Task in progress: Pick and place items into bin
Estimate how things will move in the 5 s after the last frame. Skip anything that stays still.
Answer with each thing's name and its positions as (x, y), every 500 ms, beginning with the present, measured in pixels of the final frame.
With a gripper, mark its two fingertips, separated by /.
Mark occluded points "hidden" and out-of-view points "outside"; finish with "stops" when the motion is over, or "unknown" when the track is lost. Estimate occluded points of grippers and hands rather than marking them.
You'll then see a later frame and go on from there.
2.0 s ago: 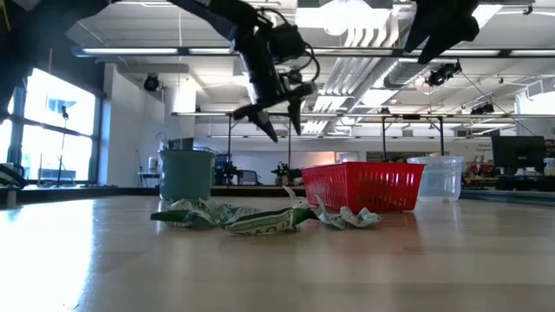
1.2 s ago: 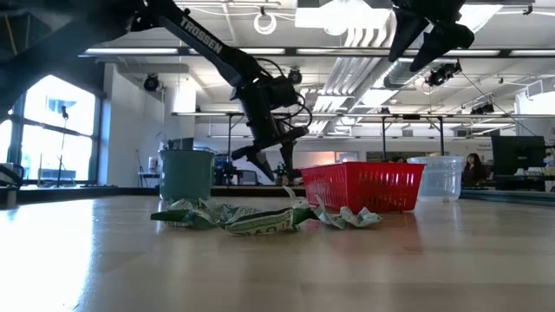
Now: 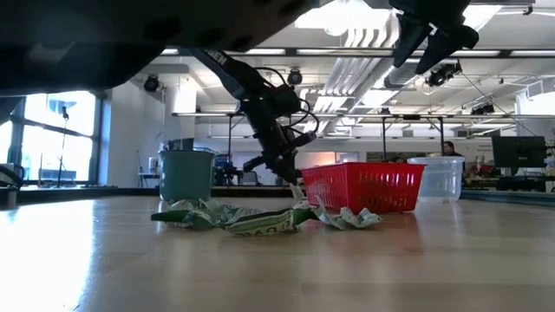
small pale crumpled wrapper: (298, 193) (307, 165) (340, 154) hidden hidden hidden hidden hidden hidden hidden hidden
crumpled green and white wrapper: (198, 210) (198, 210) (198, 210) (198, 210) (198, 210) (198, 210) (191, 211) (186, 211) stops
robot's left gripper: (295, 185)/(297, 184) (302, 167)/(304, 166) (354, 132)/(356, 130) (309, 143)/(336, 139) (230, 131)/(261, 134) (182, 184)/(196, 198) (184, 199)/(191, 211) (203, 175)/(216, 180) (188, 190)/(206, 193) (171, 214)/(189, 218) (231, 180)/(234, 180)
robot's right gripper: (395, 67)/(414, 76) (405, 75)/(424, 82) (418, 75)/(432, 83) (434, 62)/(440, 73) (444, 77)/(444, 92) (439, 69)/(438, 95) (425, 65)/(431, 93) (409, 70)/(421, 96) (410, 73)/(422, 98) stops

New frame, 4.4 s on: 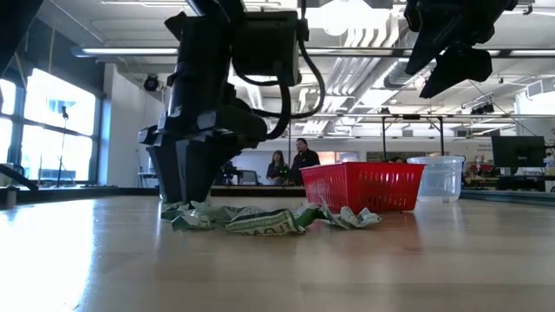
crumpled green and white wrapper: (186, 211) (186, 211) (186, 211) (186, 211) (186, 211) (184, 212) (183, 213) (177, 214) (253, 191) (357, 98) hidden
robot's left gripper: (173, 211)/(192, 217) (203, 206)/(205, 207) (349, 116)/(353, 113) (307, 143)/(337, 128) (196, 130)/(192, 125) (198, 185)/(207, 184) (188, 204)/(195, 208) (174, 214)/(176, 223) (244, 190)/(246, 192) (368, 105)/(373, 102) (344, 122)/(364, 105)
robot's right gripper: (410, 75)/(422, 99) (409, 75)/(422, 99) outside/(433, 32) (452, 25)/(461, 52) (460, 56)/(456, 83) (464, 60)/(461, 89) (460, 60)/(464, 89) (456, 57)/(464, 88) (454, 54)/(462, 86) (525, 53)/(523, 85) (522, 56)/(517, 85)

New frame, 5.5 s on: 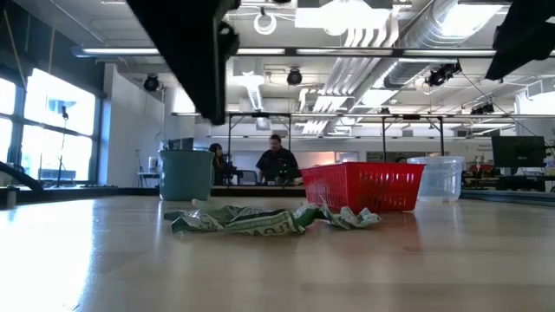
dark green crumpled wrapper: (194, 221) (192, 221) (190, 222) (174, 214) (261, 122) (330, 133) hidden hidden hidden hidden hidden
robot's left gripper: (225, 125)/(218, 119) (162, 186)/(214, 176) (147, 233)/(197, 235) (175, 225)/(181, 226) (261, 131)/(265, 131) (332, 137)/(345, 131) (287, 135)/(319, 119) (213, 119)/(235, 104) (192, 104)/(224, 84) stops
robot's right gripper: (500, 51)/(492, 80) (514, 70)/(507, 99) (507, 72)/(499, 98) (506, 78)/(497, 100) (504, 63)/(499, 84) (500, 60)/(497, 82) (478, 65)/(481, 85) (459, 61)/(464, 83) stops

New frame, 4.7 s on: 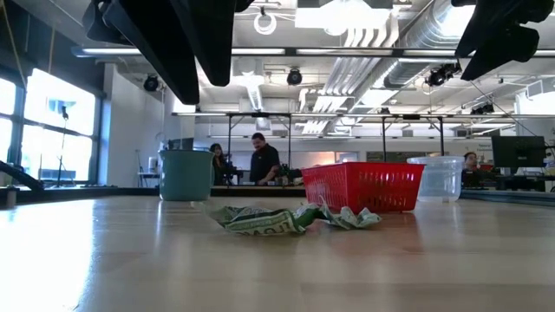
light green crumpled wrapper: (222, 213) (222, 213) (222, 213) (222, 213) (222, 213) (229, 209) (240, 202) (258, 188) (303, 142) (347, 97) hidden
green wrapper with large lettering: (265, 223) (265, 223) (265, 223) (265, 223) (265, 223) (268, 223) (275, 223) (280, 224) stops
robot's left gripper: (190, 103)/(221, 82) (193, 103)/(225, 83) (193, 103)/(225, 83) (195, 104)/(227, 83) (249, 141)/(270, 129) (225, 192)/(233, 189) (227, 219)/(230, 227) (225, 223)/(225, 225) (272, 151)/(274, 150) (354, 112)/(356, 110) (341, 138)/(369, 117)
robot's right gripper: (459, 57)/(464, 81) (458, 57)/(463, 81) (458, 58)/(463, 81) (458, 58)/(463, 81) (460, 58)/(464, 81) (462, 61)/(466, 84) (465, 74)/(468, 95) (456, 65)/(458, 88) (439, 20)/(441, 53) (442, 6)/(443, 41) (444, 15)/(446, 47)

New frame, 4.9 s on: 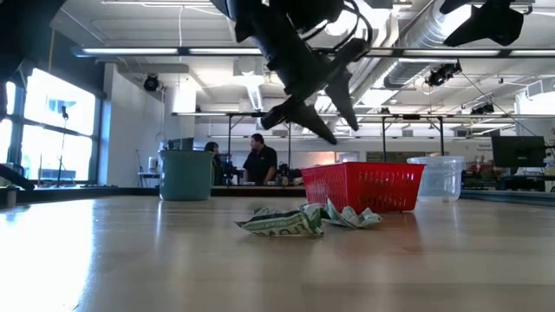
green wrapper with large lettering: (280, 224) (280, 224) (280, 224) (280, 224) (280, 224) (277, 223) (264, 220) (248, 218) stops
crumpled green and white wrapper: (292, 213) (292, 213) (292, 213) (292, 213) (292, 213) (291, 213) (286, 214) (292, 181) (339, 98) hidden hidden
robot's left gripper: (337, 140)/(359, 125) (336, 113)/(372, 70) (323, 87)/(365, 39) (315, 78)/(361, 27) (260, 162)/(312, 130) (279, 188)/(295, 181) (277, 229)/(277, 235) (219, 211)/(217, 211) (339, 96)/(340, 94) (356, 122)/(364, 118) (318, 112)/(337, 99)
robot's right gripper: (443, 14)/(445, 45) (447, 17)/(448, 49) (453, 22)/(453, 56) (472, 59)/(469, 89) (478, 66)/(473, 94) (485, 68)/(478, 96) (484, 69)/(479, 97) (479, 74)/(474, 98) (467, 51)/(464, 78) (468, 38)/(468, 68) (468, 41)/(468, 70)

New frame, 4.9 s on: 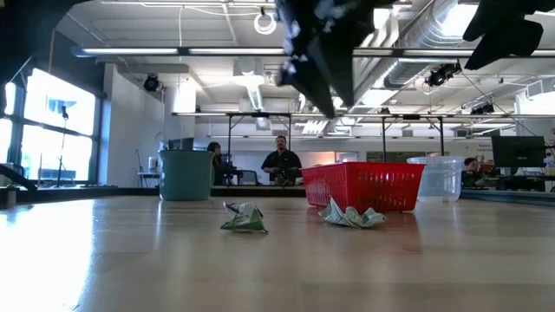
green wrapper with large lettering: (245, 218) (245, 218) (245, 218) (245, 218) (245, 218) (245, 218) (249, 221) (255, 224) (260, 225) (257, 218) (255, 211)
robot's left gripper: (334, 116)/(353, 102) (240, 112)/(255, 105) (279, 123)/(309, 113) (255, 137)/(282, 126) (194, 183)/(214, 159) (191, 182)/(207, 159) (224, 181)/(253, 160) (224, 215)/(260, 204) (256, 187)/(280, 174) (273, 187)/(256, 187) (259, 235)/(245, 242)
robot's right gripper: (468, 41)/(468, 70) (469, 41)/(468, 70) (475, 41)/(471, 70) (468, 43)/(466, 70) (458, 43)/(463, 71) (446, 68)/(457, 91) (452, 74)/(462, 96) (458, 79)/(465, 99) stops

